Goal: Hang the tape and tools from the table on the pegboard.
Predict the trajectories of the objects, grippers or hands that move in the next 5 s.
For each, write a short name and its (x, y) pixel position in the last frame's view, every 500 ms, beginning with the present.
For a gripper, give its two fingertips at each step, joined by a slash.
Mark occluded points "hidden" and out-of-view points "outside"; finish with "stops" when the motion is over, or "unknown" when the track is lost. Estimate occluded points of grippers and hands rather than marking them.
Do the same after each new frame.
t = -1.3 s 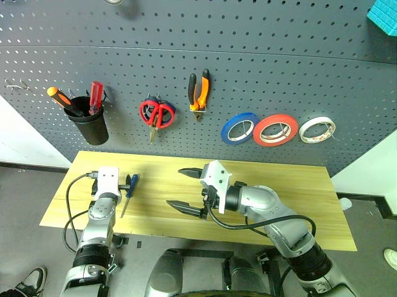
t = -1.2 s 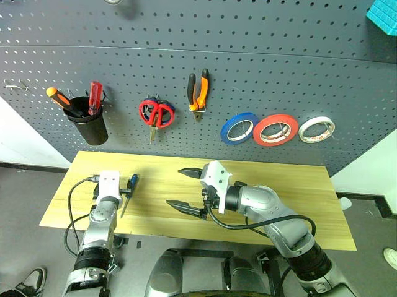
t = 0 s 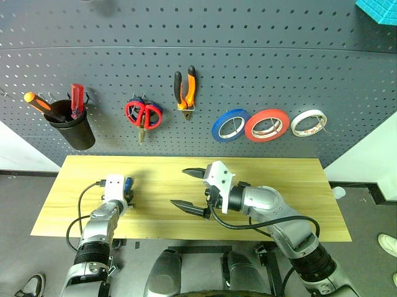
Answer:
blue-handled screwdriver: (125, 194) (130, 184) (134, 172) (126, 121) (84, 71) (68, 70) (72, 84) hidden hidden hidden (87, 121)
left gripper: (118, 189)/(131, 190) (126, 178)/(135, 180) (132, 165)/(140, 168) (122, 112)/(133, 116) (77, 63)/(91, 66) (57, 58)/(74, 60) (54, 64)/(75, 66) (42, 57)/(81, 62) (44, 55)/(94, 64) (99, 110)/(133, 120) (153, 165)/(173, 176)
right gripper: (182, 171)/(170, 200) (183, 170)/(171, 199) (185, 169)/(173, 198) (187, 167)/(177, 196) (189, 168)/(179, 196) (191, 170)/(181, 198) (193, 170)/(182, 198) (192, 166)/(181, 193) (193, 157)/(180, 185) (205, 151)/(190, 179) (217, 146)/(200, 172)

